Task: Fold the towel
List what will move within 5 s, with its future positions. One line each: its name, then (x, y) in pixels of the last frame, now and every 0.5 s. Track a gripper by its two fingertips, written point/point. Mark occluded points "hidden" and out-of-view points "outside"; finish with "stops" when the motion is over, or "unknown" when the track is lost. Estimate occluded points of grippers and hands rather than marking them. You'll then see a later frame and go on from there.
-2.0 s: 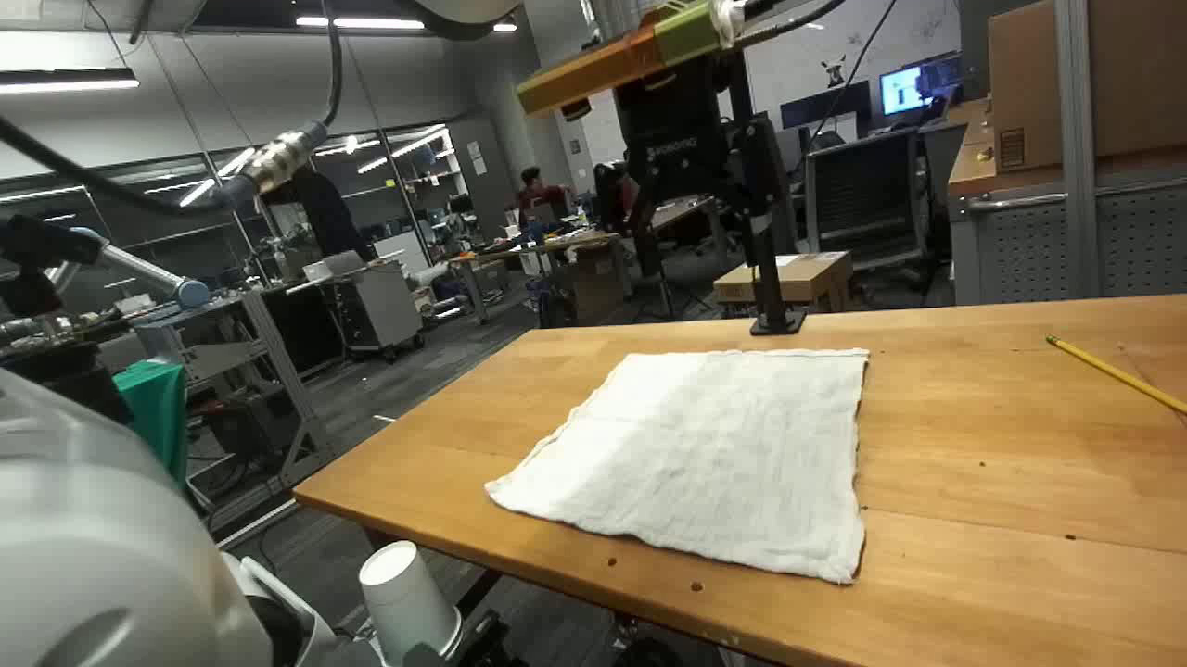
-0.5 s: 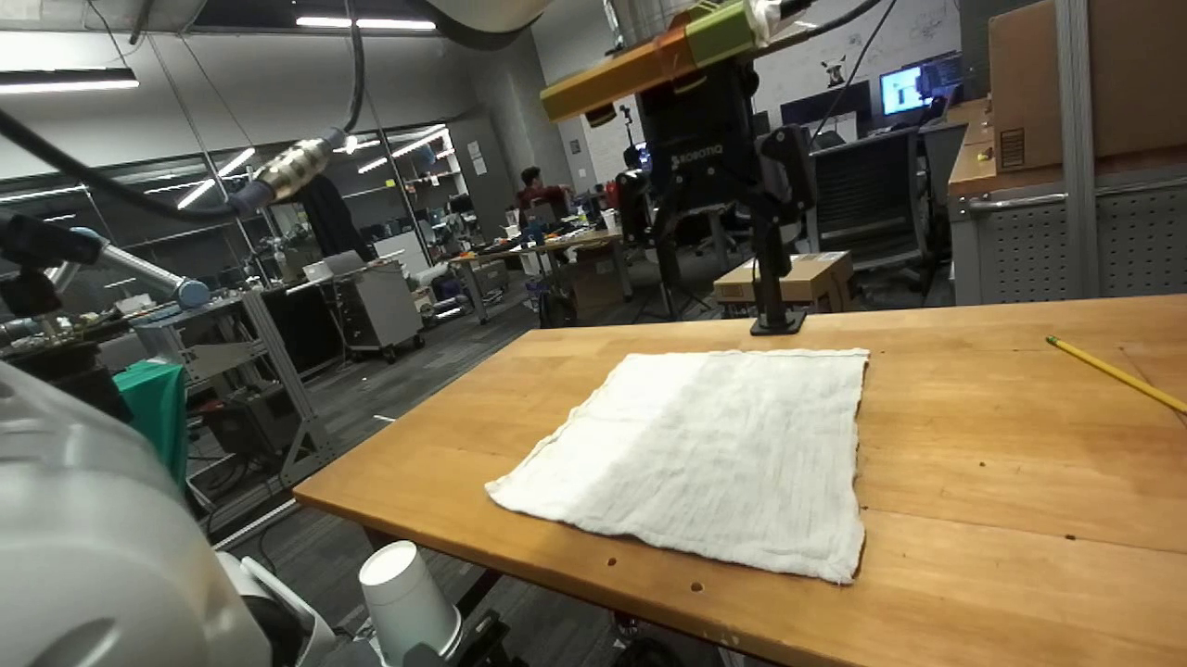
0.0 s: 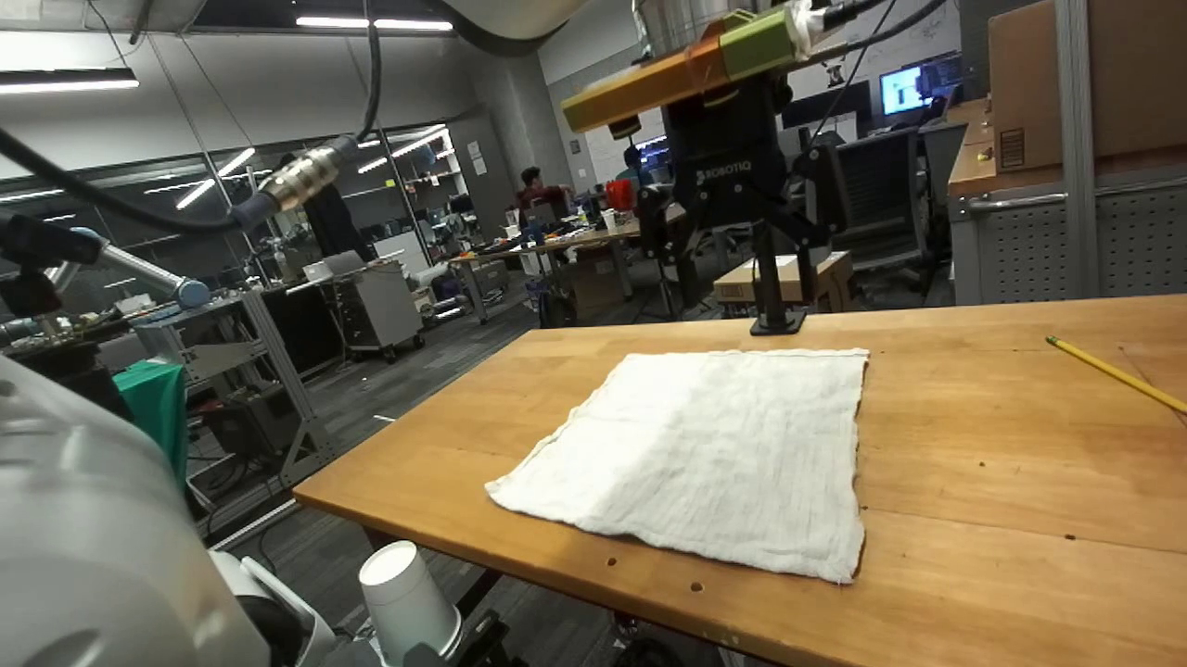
white towel: (712, 456) (712, 456) (712, 456) (712, 456) (714, 455) (720, 453) (723, 452) (721, 451) (690, 435) (660, 418) (649, 411)
gripper: (813, 299)/(702, 308) (818, 364)/(701, 359) (812, 404)/(700, 405) (785, 443)/(682, 450) (828, 487)/(726, 501) (869, 506)/(770, 526) (875, 519)/(818, 531) (846, 539)/(842, 540) (763, 484)/(759, 486) (686, 454)/(683, 456) (660, 437)/(658, 439)

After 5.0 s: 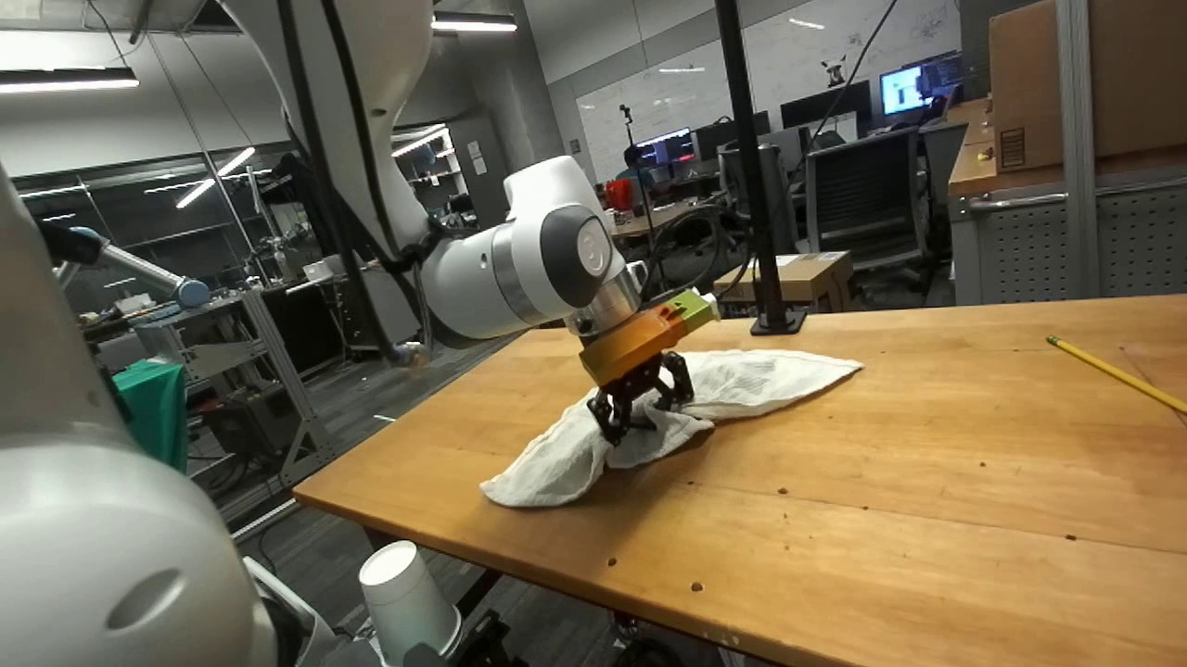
white towel: (649, 411) (653, 401) (647, 392) (627, 395) (622, 393) (623, 382) stops
gripper: (660, 437)/(658, 439) (670, 376)/(668, 377) (639, 355)/(637, 356) (586, 356)/(584, 357) (585, 354)/(584, 355) (591, 334)/(590, 335) (602, 341)/(600, 343) (612, 342)/(600, 352) (616, 339)/(594, 359) (620, 321)/(584, 355) (634, 298)/(594, 333)

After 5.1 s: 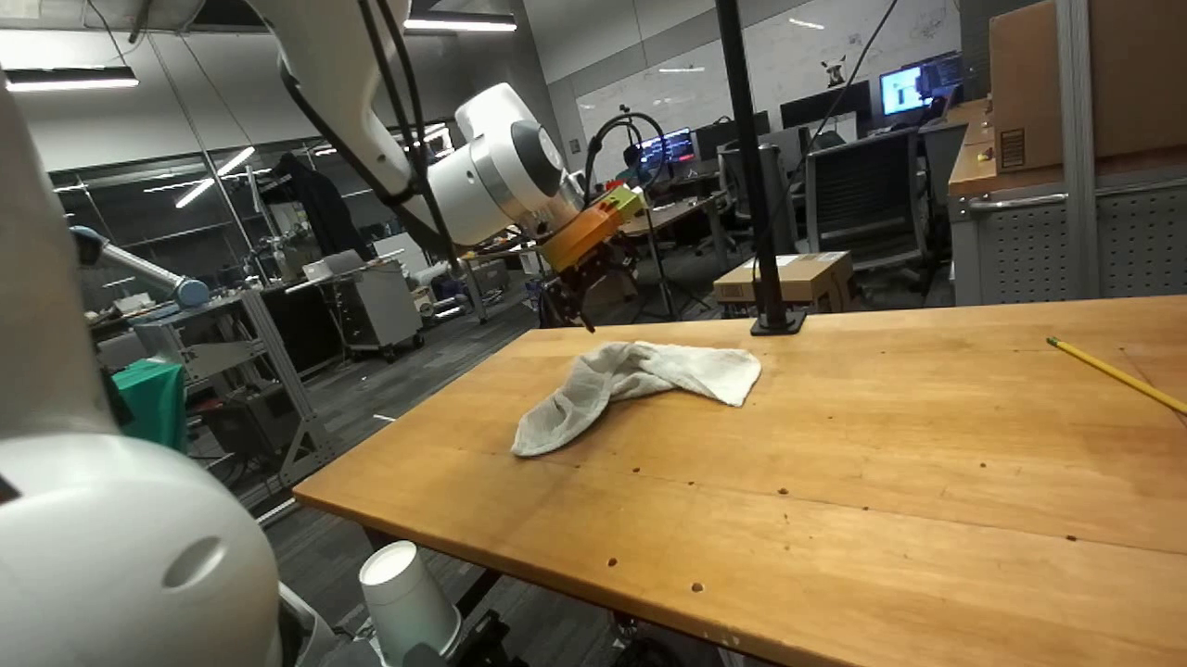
gripper: (634, 294)/(592, 329) (649, 276)/(605, 314) (696, 289)/(650, 327) (724, 313)/(677, 350) (757, 329)/(706, 366) (758, 339)/(707, 376) (752, 348)/(701, 384) (746, 358)/(694, 392) (741, 374)/(688, 406) (731, 388)/(703, 405) (725, 387)/(723, 388)

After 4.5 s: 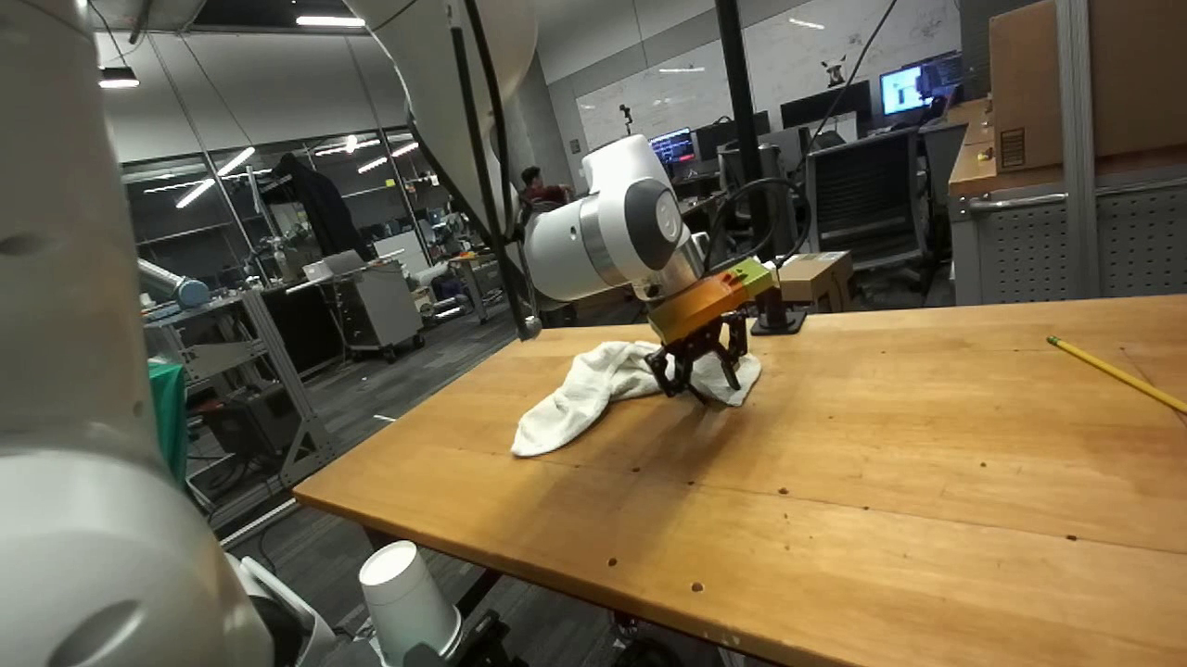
white towel: (623, 384) (623, 383) (624, 380) (629, 368) (624, 356) (612, 351) (598, 351) (587, 353) (578, 360) (571, 371) (565, 381)
gripper: (732, 387)/(702, 405) (724, 388)/(722, 389) (726, 350)/(723, 352) (686, 305)/(685, 307) (660, 268)/(658, 270) (623, 250)/(621, 252) (593, 251)/(591, 253) (560, 251)/(558, 253) (520, 273)/(518, 275) (510, 305)/(508, 308) (483, 346)/(481, 348)

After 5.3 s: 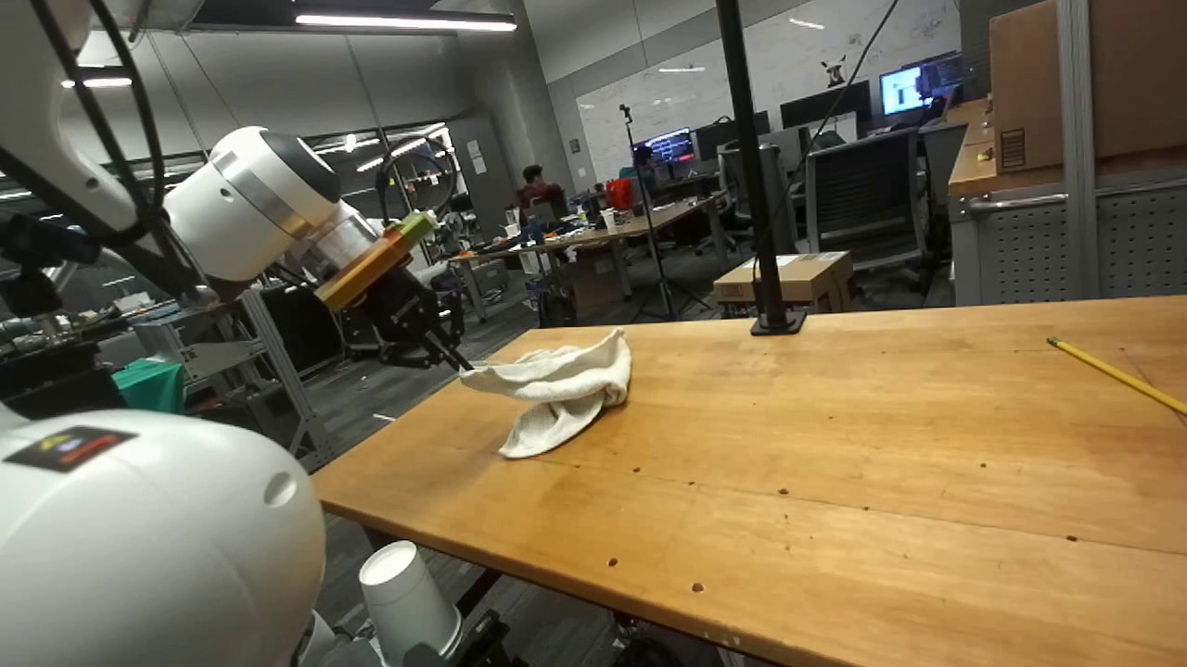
white towel: (562, 387) (562, 394) (562, 398) (562, 398) (562, 398) (562, 398) (562, 398) (567, 395) (574, 390) (580, 386) (586, 367)
gripper: (470, 370)/(467, 373) (478, 381)/(449, 409) (486, 368)/(437, 415) (486, 376)/(435, 420) (489, 389)/(438, 430) (506, 406)/(454, 444) (529, 413)/(477, 450) (537, 420)/(483, 455) (529, 434)/(503, 450) (528, 408)/(523, 411) (532, 350)/(527, 353)

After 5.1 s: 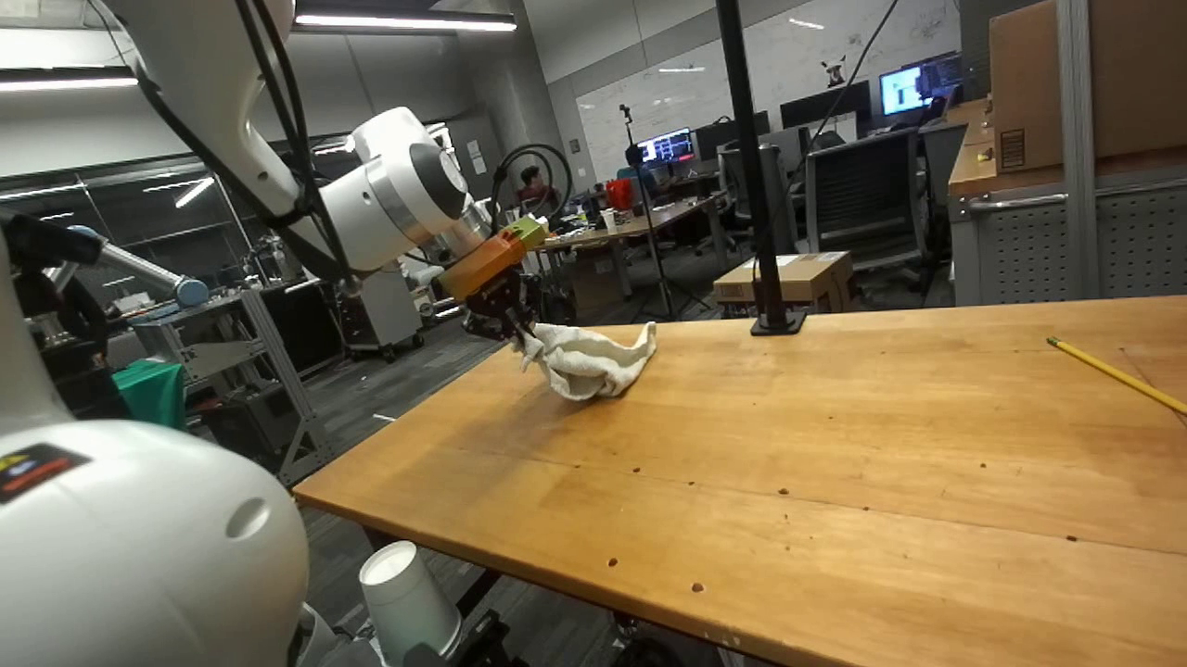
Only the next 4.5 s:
gripper: (533, 344)/(528, 348) (539, 338)/(534, 342) (554, 324)/(550, 328) (564, 333)/(560, 337) (591, 340)/(587, 344) (606, 357)/(592, 370) (615, 342)/(581, 374) (658, 301)/(611, 338) (720, 273)/(654, 312) (712, 289)/(648, 326)

